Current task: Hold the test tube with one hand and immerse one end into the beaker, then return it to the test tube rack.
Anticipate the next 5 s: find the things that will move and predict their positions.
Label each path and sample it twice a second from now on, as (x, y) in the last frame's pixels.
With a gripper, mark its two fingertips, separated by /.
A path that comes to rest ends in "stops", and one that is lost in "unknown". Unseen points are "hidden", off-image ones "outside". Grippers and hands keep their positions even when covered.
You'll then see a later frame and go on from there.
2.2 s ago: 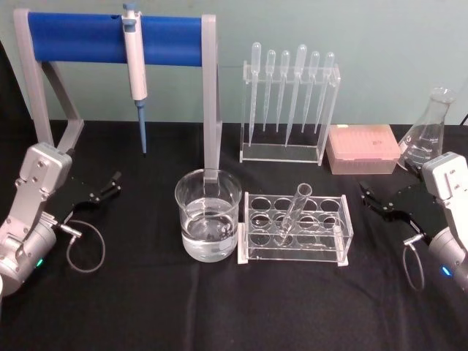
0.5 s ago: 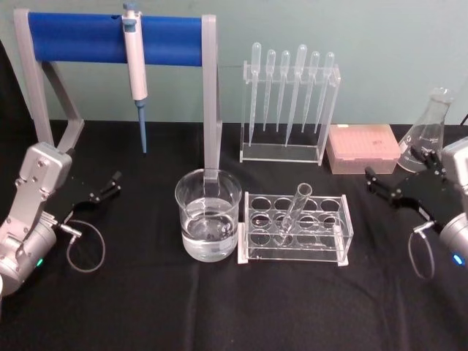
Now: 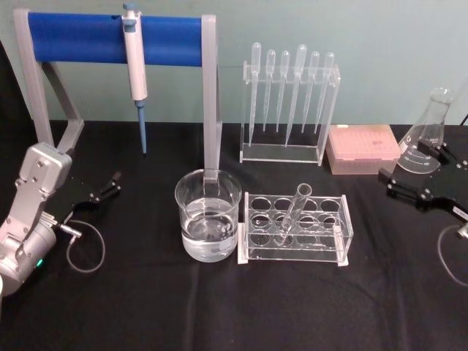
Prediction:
glass test tube: (292, 214) (292, 214) (292, 214) (292, 214) (292, 214) (292, 214) (294, 214) (299, 196) (297, 176) (293, 160) (291, 162)
robot's right gripper: (381, 175)/(420, 147) (363, 255)/(382, 207) (319, 252)/(339, 204) (290, 234)/(314, 193) (278, 224)/(305, 186) (281, 220)/(302, 190) (289, 211)/(297, 200) (295, 195)/(301, 185) (295, 160)/(301, 150) (287, 150)/(293, 140) (286, 151)/(292, 141)

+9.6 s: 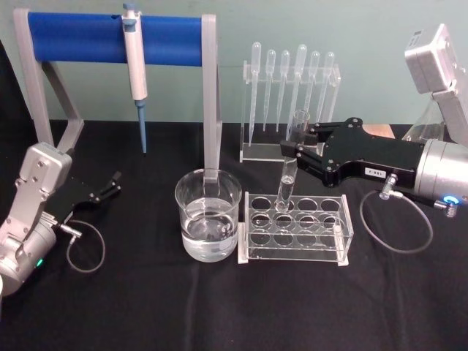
glass test tube: (292, 162) (292, 162) (292, 162) (292, 162) (276, 143) (238, 150) (209, 158) (214, 171) (217, 187) (221, 196) (220, 198)
robot's right gripper: (286, 150)/(293, 140) (286, 151)/(293, 140) (286, 151)/(293, 140) (286, 150)/(293, 140) (274, 133)/(281, 122) (217, 131)/(225, 120) (200, 146)/(208, 135) (207, 161)/(215, 151) (211, 177)/(218, 167) (214, 188)/(221, 178) (212, 191)/(219, 182)

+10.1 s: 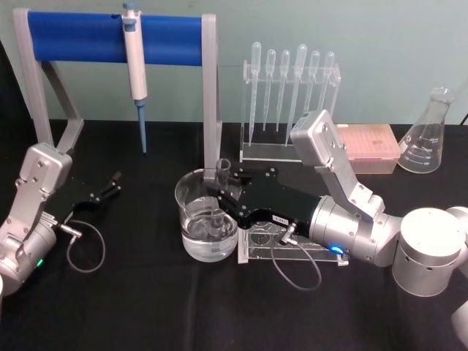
glass test tube: (219, 198) (219, 198) (219, 198) (219, 198) (219, 198) (219, 198) (219, 198) (219, 198) (219, 198) (219, 198) (219, 171)
robot's right gripper: (212, 191)/(219, 181) (212, 191)/(219, 181) (212, 191)/(220, 181) (212, 191)/(220, 181) (212, 191)/(219, 181) (212, 191)/(219, 181) (212, 191)/(220, 181) (212, 191)/(219, 181) (212, 191)/(219, 181) (212, 191)/(219, 181) (210, 168)/(218, 159)

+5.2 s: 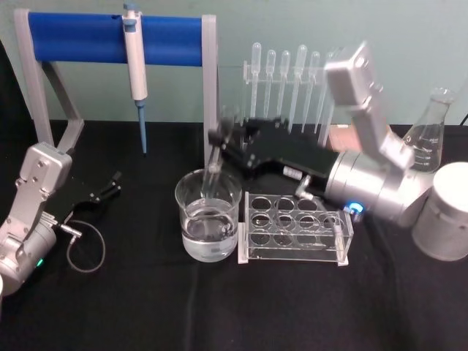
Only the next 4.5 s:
glass test tube: (219, 154) (262, 155) (305, 156) (307, 173) (302, 187) (299, 197) (297, 206) (297, 209) stops
robot's right gripper: (212, 146)/(221, 137) (251, 103)/(260, 93) (310, 139)/(318, 129) (301, 164)/(309, 155) (296, 175)/(304, 166) (294, 189)/(302, 180) (293, 199)/(300, 190) (290, 200)/(301, 187) (295, 169)/(326, 141) (366, 124)/(418, 115)

